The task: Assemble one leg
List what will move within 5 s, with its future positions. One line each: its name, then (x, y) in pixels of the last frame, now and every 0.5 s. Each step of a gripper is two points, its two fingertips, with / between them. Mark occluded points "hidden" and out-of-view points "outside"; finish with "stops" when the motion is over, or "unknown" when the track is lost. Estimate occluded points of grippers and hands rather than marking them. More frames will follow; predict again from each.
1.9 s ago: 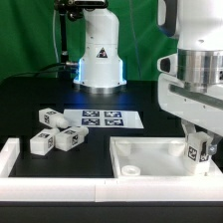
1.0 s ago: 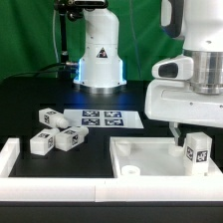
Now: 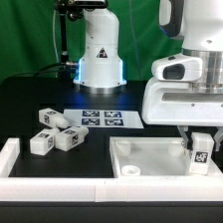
white table leg with markers: (201, 155) (200, 156) (199, 156) (198, 156) (198, 156) (195, 156) (196, 155) (199, 154) (198, 156) stops
gripper: (192, 148)/(209, 149) (193, 146)/(208, 151) (197, 147)/(206, 153) (186, 145)/outside (179, 149)/(218, 151) (182, 151)/(206, 151) (189, 149)/(206, 152) (195, 147)/(203, 153) (192, 146)/(206, 155) (181, 147)/(219, 155) (184, 149)/outside

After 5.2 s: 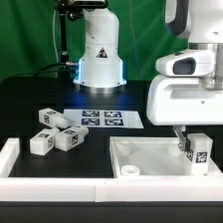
white table leg with markers: (198, 156) (198, 154) (197, 154) (197, 154) (197, 154) (197, 154) (197, 154) (197, 154) (195, 153) (196, 155) (191, 155)
white square tabletop: (161, 161) (162, 160) (161, 159) (161, 159) (161, 159) (161, 159) (161, 159) (161, 159) (159, 158) (160, 159) (157, 157)
gripper: (189, 150)/outside (204, 150)/(211, 150) (203, 144)/(203, 144) (189, 142)/(208, 143) (197, 138)/outside (187, 140)/(219, 134) (190, 148)/(219, 142) (187, 151)/(215, 146) (194, 151)/(206, 148) (191, 152)/(208, 153) (185, 151)/(203, 155)

